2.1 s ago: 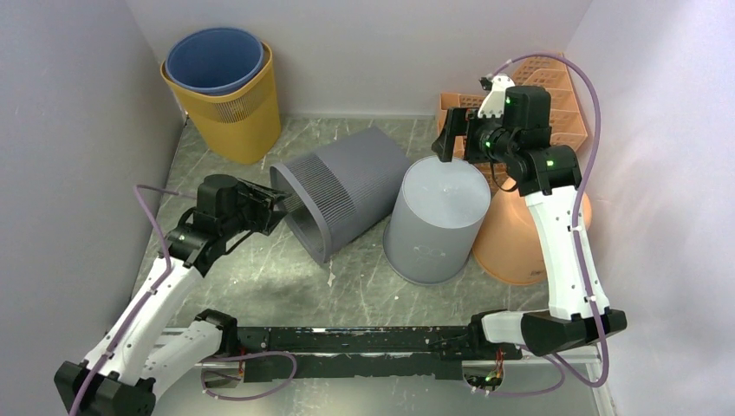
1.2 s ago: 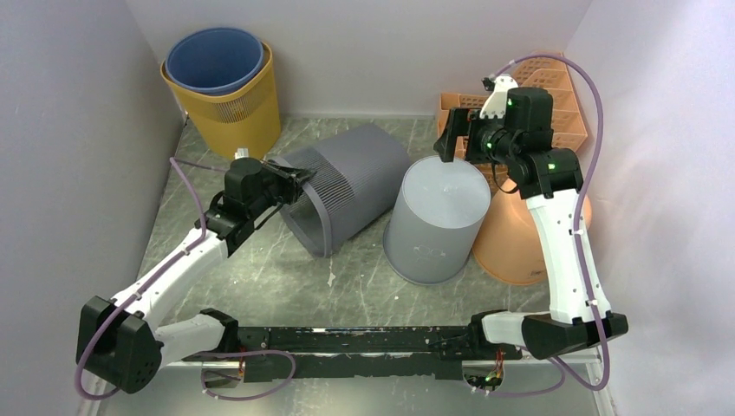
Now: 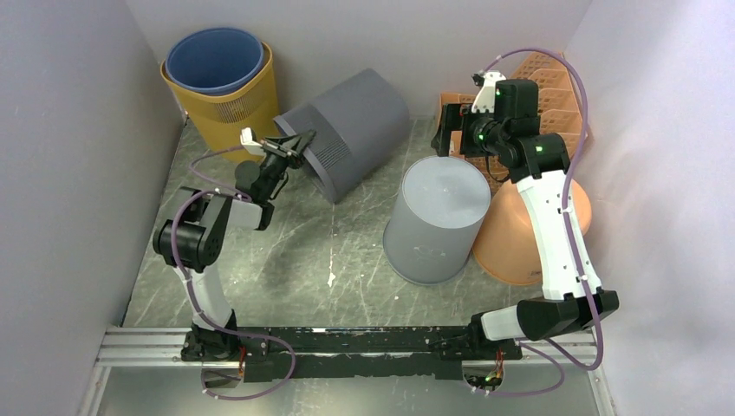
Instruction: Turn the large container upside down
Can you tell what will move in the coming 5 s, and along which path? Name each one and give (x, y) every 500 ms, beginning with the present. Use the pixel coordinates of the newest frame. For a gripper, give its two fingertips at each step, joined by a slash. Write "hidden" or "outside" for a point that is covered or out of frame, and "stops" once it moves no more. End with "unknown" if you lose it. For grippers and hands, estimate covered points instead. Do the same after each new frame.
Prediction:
dark grey slotted bin: (343, 134) (339, 139) (318, 141) (314, 141) (311, 140) (309, 140) (309, 140) (332, 134) (379, 128) (399, 126) (401, 126)
robot's left gripper: (315, 131)/(315, 131) (307, 160)/(307, 160) (287, 177)/(286, 175) (287, 223)/(286, 212) (279, 217)/(279, 211) (245, 165)/(250, 159) (254, 176)/(259, 170) (277, 159)/(282, 154) (329, 155)/(334, 151) (352, 159)/(359, 155) (327, 136)/(339, 132)

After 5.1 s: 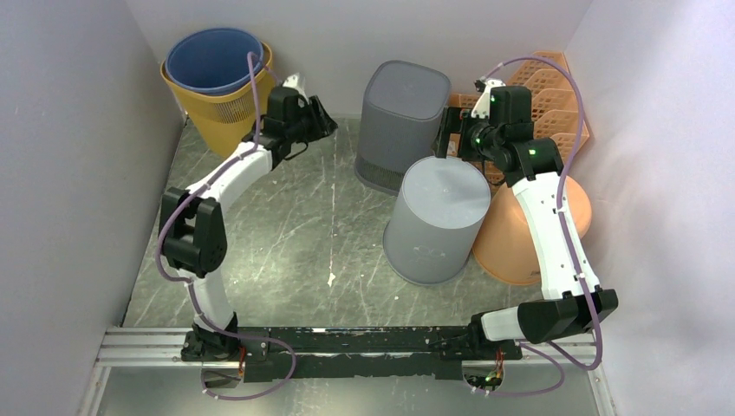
robot's left gripper: (323, 129)/(337, 125) (248, 45)/(272, 48) (242, 64)/(267, 71) (235, 74)/(257, 79) (232, 75)/(255, 79) (232, 75)/(255, 78) (220, 61)/(244, 63) (229, 64)/(252, 68) (227, 69)/(248, 72) (224, 72)/(242, 74) (235, 67)/(256, 71)

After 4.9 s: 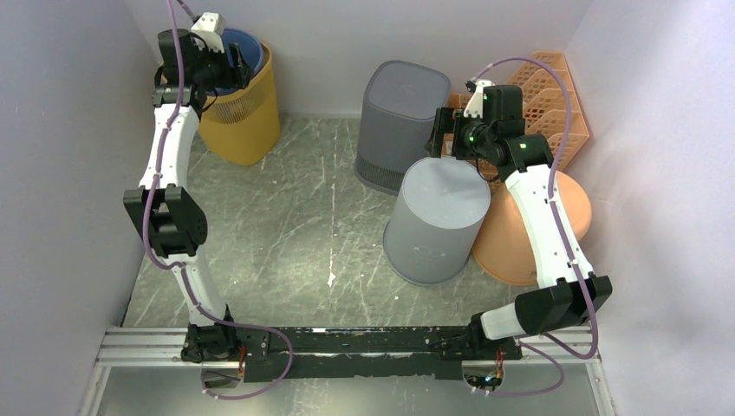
blue bucket: (224, 86) (224, 86) (224, 86) (218, 87) (206, 91) (213, 111) (239, 168) (263, 220) (291, 245) (319, 265) (341, 269)
yellow basket: (227, 101) (227, 101) (227, 101) (222, 101) (210, 104) (220, 108) (229, 105) stops
robot's left gripper: (233, 68)/(255, 71) (236, 72)/(257, 76) (238, 74)/(252, 77) (251, 74)/(251, 74) (241, 66)/(241, 66) (208, 11)/(208, 11) outside outside (223, 35)/(223, 35) (258, 118)/(274, 115) (302, 168)/(322, 167)
robot's right gripper: (427, 147)/(462, 148) (427, 148)/(462, 149) (427, 148)/(462, 149) (427, 150)/(462, 152) (427, 152)/(462, 153) (427, 154)/(462, 155) (428, 155)/(463, 155) (432, 158)/(467, 157) (430, 161)/(466, 160) (428, 164)/(463, 163) (416, 153)/(452, 149)

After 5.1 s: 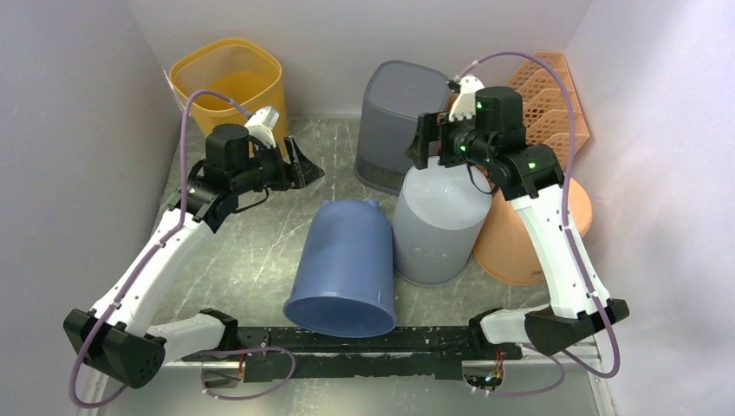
blue bucket: (343, 269) (343, 269) (343, 269) (343, 269) (344, 268) (341, 263) (326, 243) (310, 224) (302, 189) (301, 165) (302, 160)
robot's left gripper: (302, 172)/(322, 171) (304, 184)/(325, 183) (303, 197)/(324, 194) (303, 198)/(324, 196) (302, 199)/(323, 197) (296, 202)/(318, 200) (283, 198)/(304, 195) (228, 156)/(247, 149) (223, 145)/(245, 137) (229, 157)/(254, 149) (230, 153)/(257, 144)
robot's right gripper: (407, 152)/(443, 145) (337, 241)/(368, 212) (343, 327)/(366, 284) (352, 302)/(383, 266) (354, 298)/(385, 263) (361, 284)/(389, 257) (360, 248)/(366, 242) (343, 200)/(347, 196) (336, 153)/(339, 151) (338, 150)/(351, 144) (334, 141)/(353, 131)

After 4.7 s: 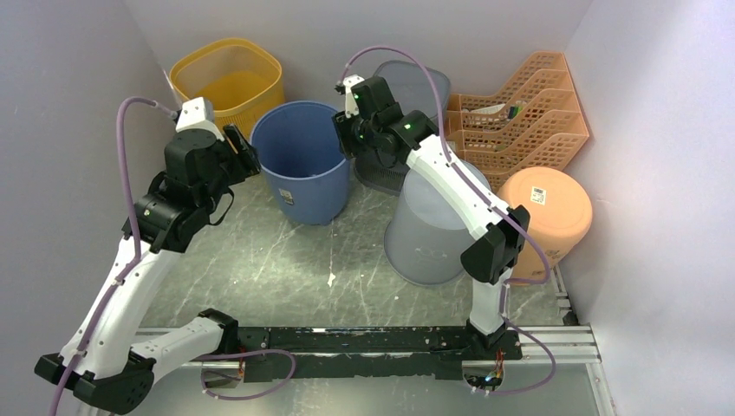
blue bucket: (302, 160) (302, 160) (303, 160) (308, 158) (312, 155) (252, 216) (218, 232) (216, 230) (221, 217) (198, 227) (208, 230)
robot's left gripper: (230, 157)/(255, 149) (235, 156)/(261, 148) (211, 169)/(236, 152) (188, 101)/(215, 84) (165, 69)/(191, 56) (157, 51)/(184, 41) (156, 47)/(184, 38) (165, 52)/(194, 44) (171, 55)/(201, 48) (167, 52)/(198, 45) (173, 48)/(204, 42)
robot's right gripper: (341, 150)/(355, 143) (312, 152)/(331, 136) (288, 182)/(302, 161) (286, 195)/(298, 176) (293, 180)/(294, 177) (243, 205)/(245, 203) (223, 211)/(224, 209) (242, 214)/(248, 210) (254, 207)/(256, 205) (224, 216)/(225, 216) (239, 216)/(238, 217)

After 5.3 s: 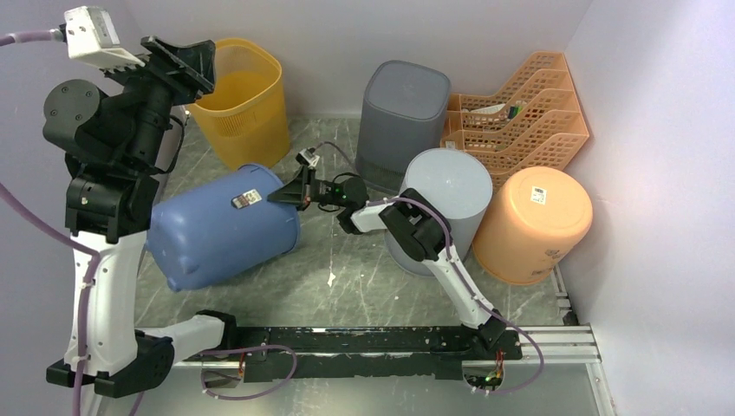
blue bucket: (225, 228) (230, 206) (240, 191) (241, 191) (241, 191) (243, 191) (284, 186) (336, 179) (347, 178) stops
robot's left gripper: (179, 47)/(210, 41) (191, 46)/(221, 40) (197, 49)/(227, 43) (207, 72)/(227, 67) (187, 139)/(212, 125) (180, 173)/(205, 154) (241, 173)/(262, 159) (298, 166)/(321, 156) (297, 148)/(327, 140) (237, 92)/(276, 90) (245, 81)/(279, 91)
robot's right gripper: (268, 199)/(267, 200) (288, 199)/(288, 204) (290, 204)/(299, 207) (292, 184)/(305, 181) (315, 155)/(333, 148) (348, 161)/(376, 147) (367, 157)/(401, 143) (374, 146)/(410, 134) (376, 144)/(413, 134) (365, 143)/(401, 133) (368, 140)/(405, 131)

